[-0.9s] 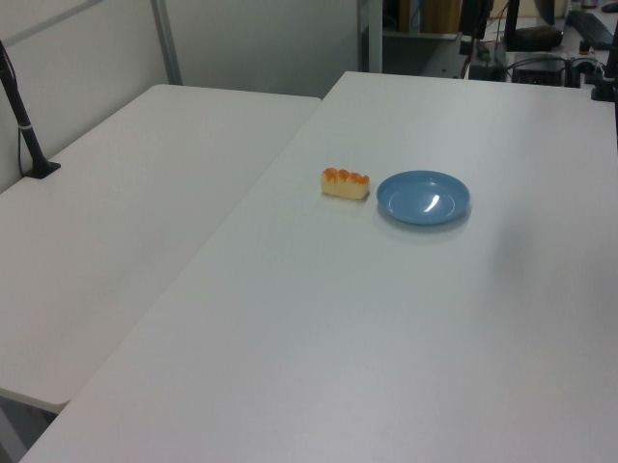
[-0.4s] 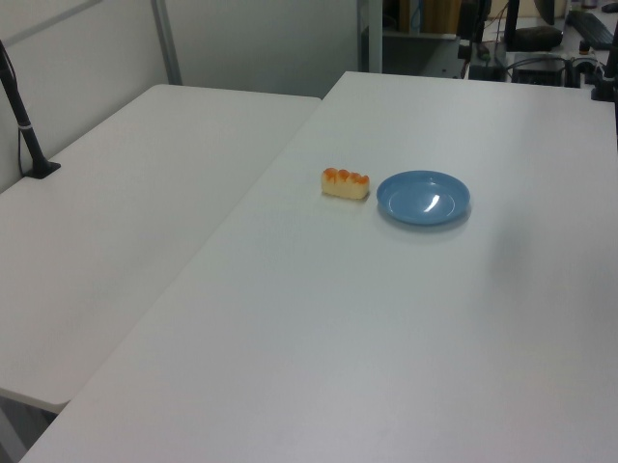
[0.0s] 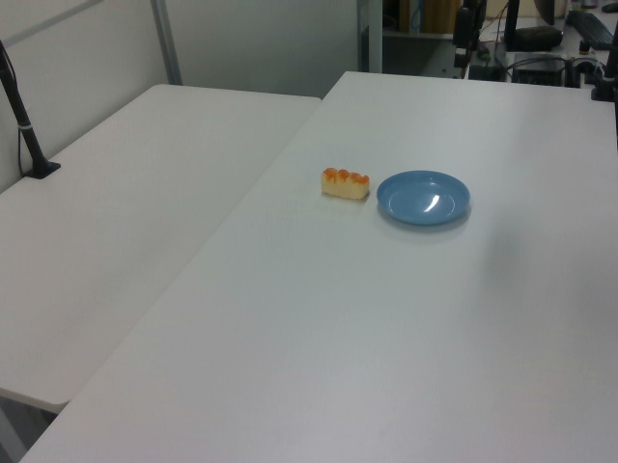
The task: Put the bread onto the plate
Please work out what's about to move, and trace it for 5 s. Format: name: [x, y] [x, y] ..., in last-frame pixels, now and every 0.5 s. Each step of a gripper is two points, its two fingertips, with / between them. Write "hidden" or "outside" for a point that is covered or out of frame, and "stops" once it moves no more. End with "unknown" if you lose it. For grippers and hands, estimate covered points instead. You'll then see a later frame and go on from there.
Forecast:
yellow bread with orange top: [345, 184] [345, 184] [345, 184] [345, 184] [345, 184] [345, 184] [345, 184] [345, 184] [344, 183] [364, 160] [404, 164]
gripper: [471, 51]/[461, 67] [470, 53]/[460, 69] [469, 56]/[460, 73] [467, 61]/[459, 79] [437, 79]/[426, 97] [393, 126]/[380, 145] [375, 159]/[363, 180] [363, 167]/[348, 187] [356, 179]/[349, 189] [367, 151]/[361, 161] [420, 150]/[417, 161]

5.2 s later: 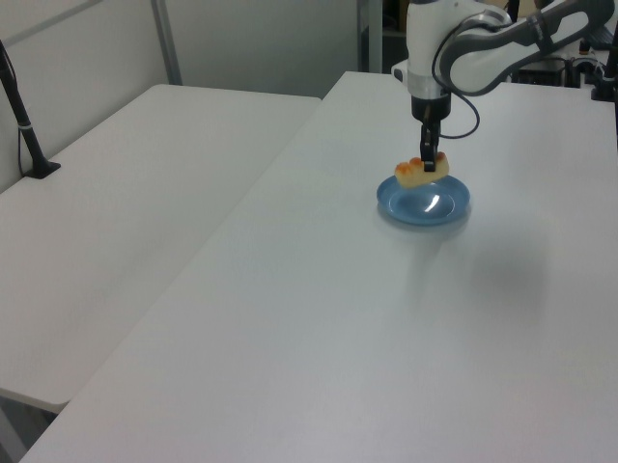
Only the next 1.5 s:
yellow bread with orange top: [422, 171] [431, 189] [436, 199] [436, 199]
gripper: [431, 160]/[429, 171] [437, 177]/[434, 189] [440, 167]/[431, 192] [453, 99]/[437, 119]

